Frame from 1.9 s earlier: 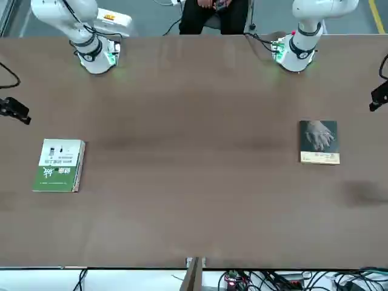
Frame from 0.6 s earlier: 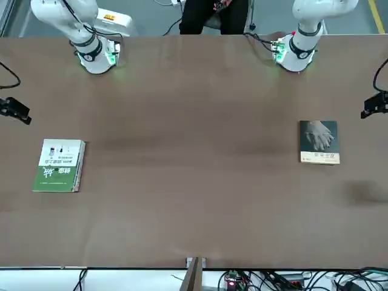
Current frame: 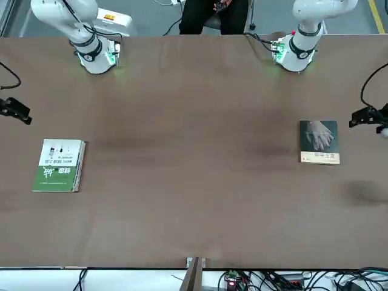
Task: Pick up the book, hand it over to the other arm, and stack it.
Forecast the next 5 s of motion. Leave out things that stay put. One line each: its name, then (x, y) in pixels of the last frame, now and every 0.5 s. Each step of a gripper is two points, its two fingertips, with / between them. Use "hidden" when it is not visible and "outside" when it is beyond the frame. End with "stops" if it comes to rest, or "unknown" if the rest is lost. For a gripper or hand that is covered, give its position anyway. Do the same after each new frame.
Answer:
right gripper: (350, 122)/(350, 127) (341, 119)/(359, 124) (340, 121)/(361, 128) (341, 125)/(361, 134) (340, 125)/(357, 135) (338, 125)/(352, 135) (336, 126)/(348, 136) (335, 127)/(346, 137) (337, 130)/(348, 140) (338, 133)/(349, 143) (338, 135)/(348, 145)

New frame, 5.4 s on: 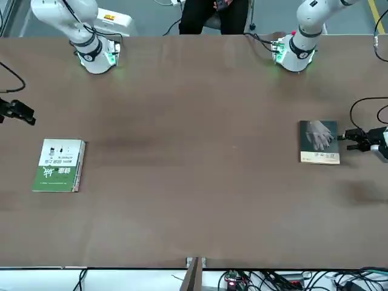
right gripper: (337, 138)/(347, 147) (334, 140)/(343, 150) (331, 141)/(340, 151) (331, 142)/(339, 152) (329, 143)/(337, 153) (329, 144)/(337, 154) (328, 144)/(336, 155) (327, 144)/(335, 154) (327, 144)/(333, 154) (326, 145)/(331, 153) (326, 147)/(328, 152)

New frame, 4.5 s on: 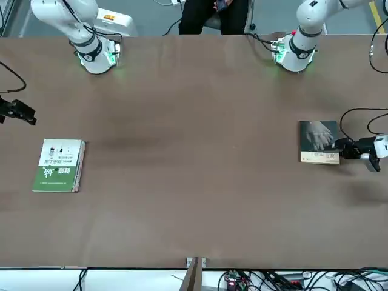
dark book with hands on cover: (319, 142) (318, 142) (316, 141) (315, 141) (314, 140) (314, 137) (314, 137) (308, 137) (296, 136) (279, 136) (258, 139)
left gripper: (36, 119)/(34, 124) (36, 119)/(34, 124) (36, 119)/(34, 124) (36, 119)/(34, 124) (36, 119)/(35, 124) (36, 119)/(35, 124) (36, 119)/(35, 124) (39, 119)/(37, 124) (43, 119)/(41, 123) (53, 119)/(52, 123) (70, 120)/(69, 124)
right gripper: (326, 145)/(331, 153) (326, 147)/(328, 152) (327, 148)/(328, 151) (327, 147)/(328, 150) (327, 146)/(328, 149) (327, 143)/(329, 146) (327, 143)/(328, 146) (322, 144)/(323, 147) (311, 144)/(312, 147) (294, 145)/(295, 148) (273, 149)/(274, 152)

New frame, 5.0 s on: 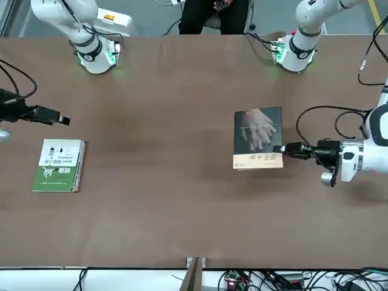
dark book with hands on cover: (258, 139) (238, 139) (218, 135) (194, 130) (178, 129) (169, 127) (159, 133) (149, 135) (145, 135) (141, 134) (137, 132)
left gripper: (70, 120)/(69, 124) (73, 120)/(72, 124) (73, 119)/(70, 124) (75, 122)/(71, 128) (80, 129)/(78, 135) (85, 135)/(87, 141) (90, 136)/(97, 141) (96, 136)/(104, 141) (99, 136)/(107, 141) (97, 132)/(106, 139) (96, 129)/(104, 137)
right gripper: (273, 149)/(274, 152) (253, 149)/(253, 152) (232, 144)/(233, 147) (207, 139)/(207, 142) (190, 137)/(190, 140) (181, 136)/(182, 139) (173, 140)/(173, 143) (164, 142)/(164, 145) (160, 142)/(161, 145) (156, 140)/(157, 143) (152, 138)/(154, 142)

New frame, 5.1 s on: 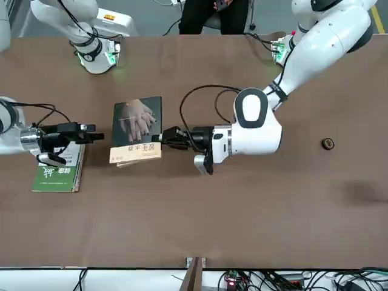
left gripper: (95, 128)/(104, 136) (98, 126)/(107, 135) (102, 124)/(111, 132) (106, 123)/(115, 132) (110, 122)/(118, 132) (111, 123)/(119, 133) (114, 123)/(121, 133) (119, 124)/(125, 133) (125, 123)/(129, 131) stops

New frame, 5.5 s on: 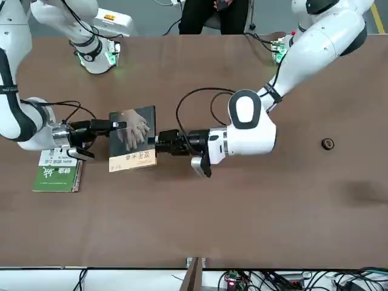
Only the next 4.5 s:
dark book with hands on cover: (133, 139) (127, 141) (110, 142) (94, 143) (80, 143) (66, 144) (51, 144) (42, 148) (41, 153) (39, 158)
left gripper: (126, 125)/(127, 129) (120, 126)/(121, 129) (104, 127)/(105, 130) (88, 128)/(90, 131) (74, 128)/(75, 132) (60, 129)/(61, 132) (46, 130)/(47, 133) (37, 134)/(39, 137) (36, 139)/(38, 142) (36, 145)/(38, 148)
right gripper: (148, 140)/(154, 149) (147, 141)/(156, 150) (164, 154)/(174, 164) (180, 161)/(190, 172) (196, 159)/(202, 169) (212, 158)/(215, 166) (222, 158)/(224, 166) (233, 161)/(235, 169) (249, 164)/(252, 172) (263, 163)/(266, 170)

